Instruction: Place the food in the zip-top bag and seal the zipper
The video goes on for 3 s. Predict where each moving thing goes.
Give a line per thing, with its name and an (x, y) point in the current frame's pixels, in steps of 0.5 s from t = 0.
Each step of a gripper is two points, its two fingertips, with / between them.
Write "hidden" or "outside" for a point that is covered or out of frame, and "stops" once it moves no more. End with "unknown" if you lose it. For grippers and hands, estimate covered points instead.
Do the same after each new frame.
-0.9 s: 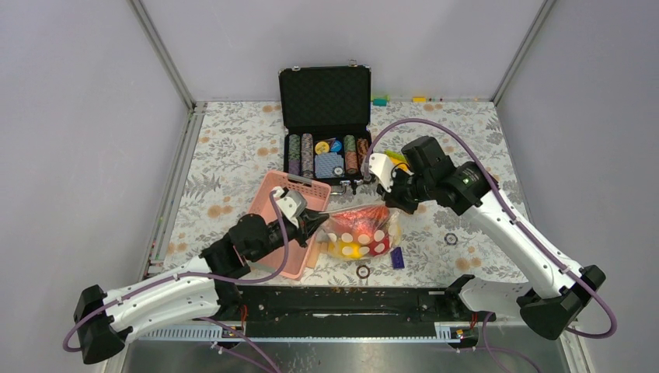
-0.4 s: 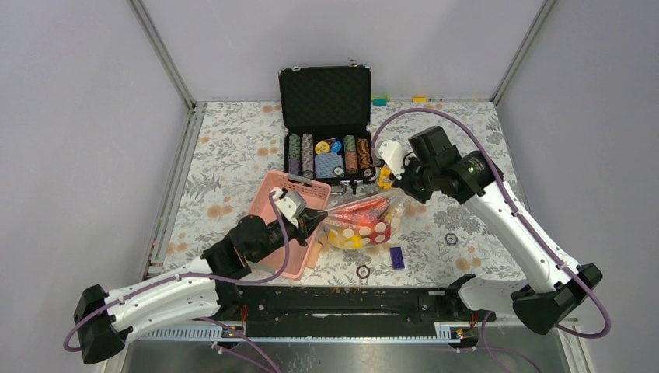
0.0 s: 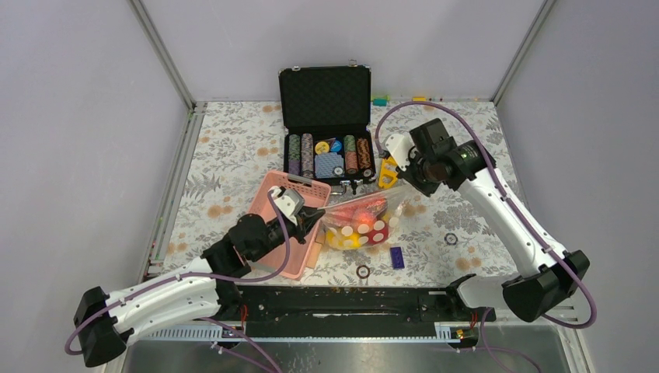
polka-dot zip-top bag with toy food: (364, 221) (386, 205) (430, 217) (452, 213) (454, 203) (454, 194) (453, 190)
robot's left gripper: (323, 209)/(324, 209) (336, 200)/(336, 200) (387, 203)/(387, 204) (379, 196)/(402, 209) (297, 175)/(329, 176) (250, 187)/(282, 176) (231, 200)/(262, 185)
robot's right gripper: (421, 185)/(421, 185) (435, 174)/(435, 174) (492, 187)/(492, 187) (508, 188)/(508, 188) (492, 159)/(521, 171) (497, 171)/(526, 192) (487, 188)/(514, 211)

